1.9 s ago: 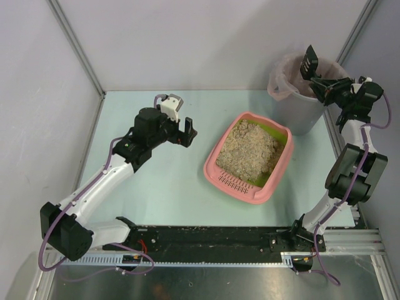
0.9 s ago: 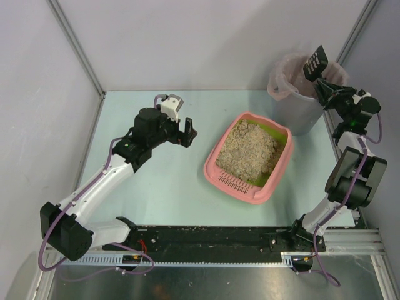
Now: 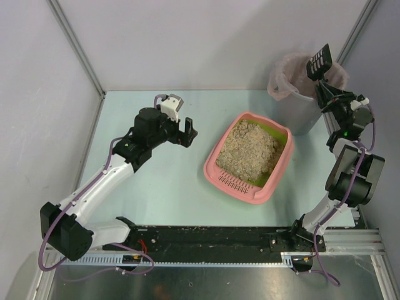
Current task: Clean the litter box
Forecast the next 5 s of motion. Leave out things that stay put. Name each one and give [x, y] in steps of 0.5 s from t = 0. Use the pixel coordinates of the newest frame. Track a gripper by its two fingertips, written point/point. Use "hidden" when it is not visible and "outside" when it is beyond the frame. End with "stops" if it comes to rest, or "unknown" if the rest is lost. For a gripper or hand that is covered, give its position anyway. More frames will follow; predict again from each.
black slotted litter scoop: [319, 65] [328, 53] [323, 80] [318, 75] [312, 70] [286, 87] [258, 132] [247, 154] [242, 164] [238, 162] [237, 159]
robot's left gripper: [177, 123]/[196, 132] [177, 123]/[197, 132] [177, 123]/[197, 132] [177, 123]/[197, 132] [178, 120]/[197, 129] [192, 114]/[209, 122] [202, 131]/[218, 140] [209, 144]/[222, 152] [209, 153]/[221, 159] stops
robot's right gripper: [320, 81]/[317, 84] [328, 73]/[325, 76] [324, 92]/[320, 95] [328, 87]/[324, 90] [313, 88]/[313, 91] [280, 106]/[284, 108] [270, 150]/[275, 150] [254, 164]/[258, 164] [248, 172]/[253, 171] [245, 172]/[250, 172] [243, 169]/[248, 169]

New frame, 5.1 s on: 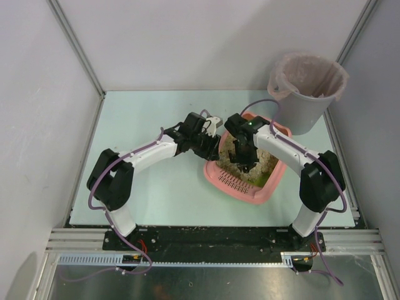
black slotted litter scoop: [237, 159] [238, 156] [240, 153] [247, 152] [248, 153] [248, 154] [250, 157] [250, 160] [248, 161] stops
robot's left gripper: [212, 155]/[219, 159] [212, 155]/[219, 159] [211, 154]/[221, 160] [209, 146]/[222, 155] [202, 133]/[217, 144] [199, 135]/[214, 147] stops
robot's right gripper: [243, 170]/[247, 169] [242, 170]/[246, 170] [246, 165]/[250, 165] [253, 169]/[257, 169] [253, 169]/[257, 169] [253, 171]/[257, 171] [253, 177]/[257, 177] [252, 180]/[256, 179] stops

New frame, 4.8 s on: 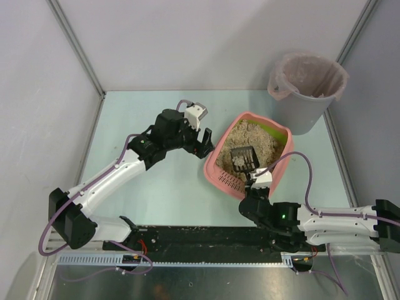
black slotted litter scoop: [245, 163] [251, 161] [249, 159] [256, 152] [262, 145] [267, 136] [272, 125] [285, 100] [300, 74] [304, 60] [302, 63]
robot's left gripper: [198, 136]/[214, 147] [197, 135]/[213, 146] [199, 137]/[214, 148] [200, 137]/[215, 149] [197, 135]/[213, 147] [196, 135]/[212, 146] [193, 134]/[209, 144] [191, 132]/[208, 142] stops
robot's right gripper: [248, 182]/[252, 181] [253, 181]/[257, 180] [251, 179]/[255, 178] [255, 175]/[260, 174] [265, 164]/[269, 164] [271, 153]/[276, 153] [277, 140]/[282, 141] [294, 107]/[299, 107] [304, 85]/[309, 87] [309, 71]/[312, 74] [308, 72]/[309, 75]

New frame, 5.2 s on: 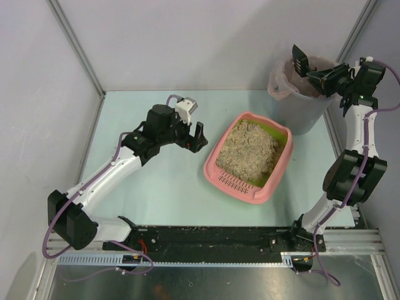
black slotted litter scoop: [302, 64] [304, 64] [307, 64] [294, 63] [266, 97] [252, 146] [252, 158] [251, 168] [246, 163] [243, 160] [244, 156]
robot's left gripper: [190, 131]/[207, 141] [190, 131]/[207, 141] [190, 131]/[207, 141] [189, 130]/[206, 139] [199, 136]/[214, 146] [205, 147]/[218, 155] [208, 152]/[220, 159] [210, 156]/[219, 162] stops
robot's right gripper: [309, 75]/[309, 78] [311, 75]/[310, 78] [313, 73]/[312, 77] [314, 71]/[315, 74] [259, 117]/[263, 118] [256, 159]/[261, 158] [259, 171]/[264, 170] [258, 172]/[262, 171] [254, 171]/[258, 170] [250, 174]/[254, 173] [249, 170]/[253, 170]

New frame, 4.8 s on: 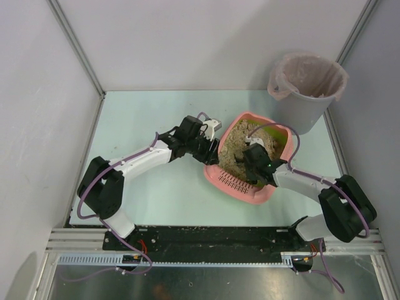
black slotted litter scoop: [243, 159] [246, 151] [249, 149] [252, 149] [254, 150] [254, 158] [262, 159] [259, 159] [258, 160] stops
pink litter box: [249, 157] [249, 157] [250, 160] [250, 163] stops
robot's left gripper: [211, 157]/[219, 162] [207, 151]/[220, 160] [204, 144]/[219, 154] [203, 141]/[217, 152] stops
robot's right gripper: [249, 173]/[253, 173] [250, 165]/[254, 165] [253, 165]/[257, 165] [257, 170]/[261, 170] [255, 169]/[260, 169] [255, 179]/[259, 179] [260, 181]/[265, 181] [260, 181]/[265, 181] [260, 182]/[265, 181] [258, 182]/[262, 181] [256, 183]/[260, 182]

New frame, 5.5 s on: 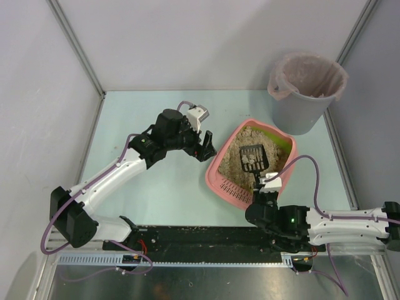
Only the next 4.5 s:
black slotted litter scoop: [254, 162] [257, 156] [263, 146] [273, 116] [278, 90] [290, 70] [306, 65] [310, 64] [312, 64] [314, 63]
robot's right gripper: [256, 183]/[260, 182] [259, 177]/[263, 177] [265, 165]/[269, 165] [276, 138]/[281, 138] [283, 105]/[288, 105] [295, 82]/[300, 83] [313, 78]/[316, 80] [317, 75]/[318, 78] [316, 78]/[316, 82] [321, 72]/[319, 76]

